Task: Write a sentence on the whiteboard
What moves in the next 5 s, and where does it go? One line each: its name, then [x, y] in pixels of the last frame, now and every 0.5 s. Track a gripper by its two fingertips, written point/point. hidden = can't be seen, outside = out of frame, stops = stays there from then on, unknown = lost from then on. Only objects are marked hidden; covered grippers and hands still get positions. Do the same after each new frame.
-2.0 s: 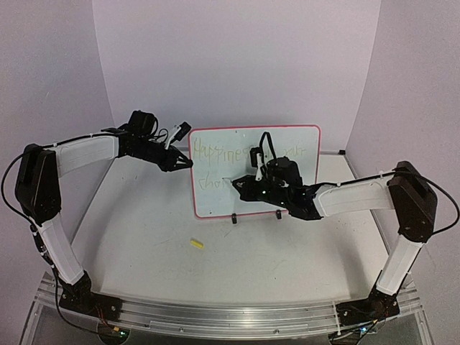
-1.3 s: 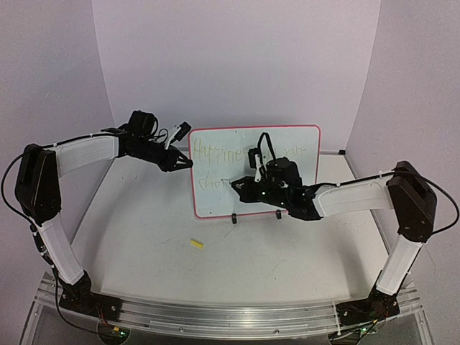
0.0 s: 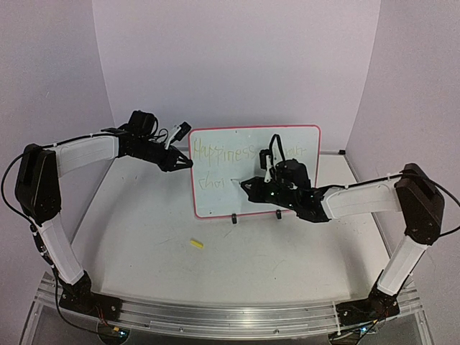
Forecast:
white marker: [244, 184] [244, 184] [245, 184] [245, 185] [246, 186] [248, 186] [250, 184] [249, 186] [247, 188] [250, 190] [254, 185]
right gripper: [241, 183]/[241, 185] [242, 183]/[241, 186] [243, 183]/[242, 186] [244, 184]/[243, 187] [244, 184]/[244, 187] [245, 185]/[245, 188] [248, 183]/[247, 186] [246, 185]/[246, 188] [245, 187]/[244, 190] [247, 188]/[247, 191] [252, 184]/[251, 187]

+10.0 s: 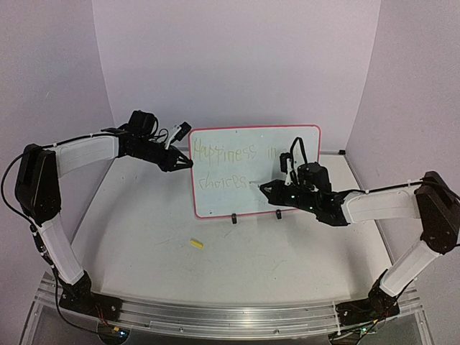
white marker: [262, 187] [262, 189] [265, 181] [272, 175] [284, 174] [294, 177] [297, 199] [297, 212] [298, 213] stops
left gripper: [192, 162]/[192, 165] [192, 162]/[192, 165] [192, 162]/[193, 166] [192, 160]/[192, 164] [189, 154]/[189, 157] [187, 156]/[187, 160] [195, 205]/[196, 209] [205, 235]/[206, 240] [212, 237]/[212, 242] [208, 243]/[208, 248] [206, 248]/[205, 253]
right gripper: [260, 185]/[259, 188] [260, 188]/[259, 190] [263, 180]/[262, 183] [269, 174]/[269, 177] [282, 172]/[281, 175] [292, 176]/[291, 179] [294, 197]/[294, 201] [294, 209]/[293, 212] [295, 211]/[294, 214] stops

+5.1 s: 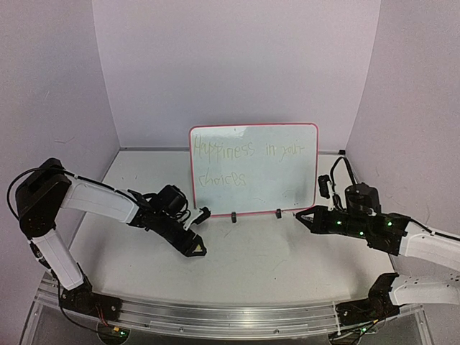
white marker: [298, 216] [299, 217] [299, 217] [295, 219] [288, 222] [285, 218] [285, 213] [292, 210] [300, 210] [306, 208] [307, 207]
yellow marker cap: [198, 248] [197, 247] [199, 247] [203, 244] [215, 229] [237, 251] [270, 297] [281, 309] [284, 310] stops
left gripper: [206, 249]/[204, 254] [200, 248]/[200, 253] [200, 247]/[200, 251] [201, 244]/[201, 248] [212, 228]/[211, 232] [219, 226]/[218, 230] [224, 227]/[224, 233] [236, 248]/[236, 254] [256, 279]/[257, 285] [275, 300]/[276, 306] [282, 309]/[282, 314]
right gripper: [296, 213]/[295, 217] [296, 214]/[295, 218] [296, 215]/[295, 218] [292, 217]/[292, 220] [284, 219]/[284, 223] [281, 216]/[281, 220] [281, 211]/[280, 214] [289, 208]/[289, 212] [297, 208]/[296, 212] [303, 206]/[303, 209] [304, 205]/[304, 209]

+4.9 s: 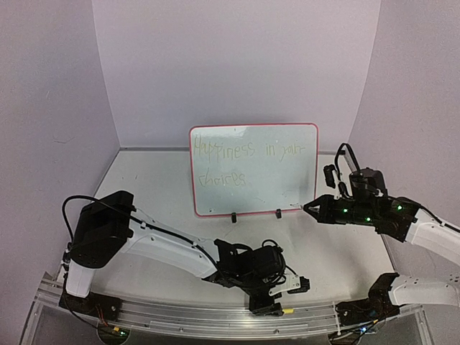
white marker: [307, 208] [308, 206] [308, 206] [311, 206] [294, 229] [284, 239] [281, 240] stops
yellow marker cap: [285, 310] [286, 310] [287, 308] [268, 286] [250, 257] [248, 247] stops
left gripper: [282, 309]/[282, 315] [285, 308]/[285, 313] [287, 306]/[286, 310] [268, 284]/[266, 289] [248, 257]/[247, 262] [245, 247]/[244, 252] stops
right gripper: [304, 206]/[303, 209] [305, 204]/[305, 208] [306, 204]/[305, 208] [309, 204]/[308, 207] [291, 227]/[291, 231] [281, 237]/[282, 242] [279, 238]/[279, 242] stops

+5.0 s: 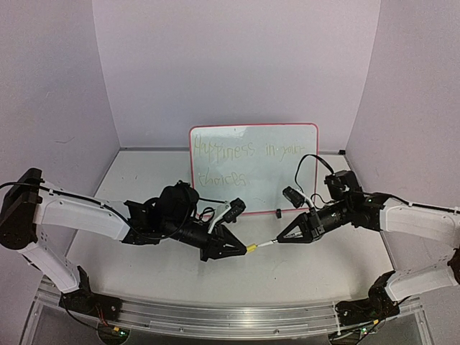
white marker: [278, 240] [278, 241] [279, 241] [278, 239] [277, 237] [278, 236] [279, 237] [273, 247] [247, 250] [214, 249] [159, 216]
yellow marker cap: [250, 248] [251, 250] [258, 248] [259, 246] [256, 243] [259, 242] [261, 244] [255, 255] [231, 259] [202, 260] [155, 227]
left gripper: [247, 248]/[246, 253] [248, 250]/[246, 255] [254, 247]/[253, 252] [255, 243]/[256, 252] [250, 237]/[255, 255] [256, 241]/[258, 251] [260, 243]/[259, 249] [253, 256]/[251, 262] [230, 261]/[228, 266] [201, 262]/[200, 267] [155, 229]/[155, 234]
right gripper: [277, 238]/[277, 242] [276, 239]/[277, 244] [275, 239]/[276, 244] [275, 238]/[276, 242] [274, 235]/[275, 240] [275, 235]/[275, 239] [275, 236]/[276, 240] [266, 247]/[268, 251] [272, 231]/[273, 236] [283, 206]/[283, 210] [313, 185]/[312, 190]

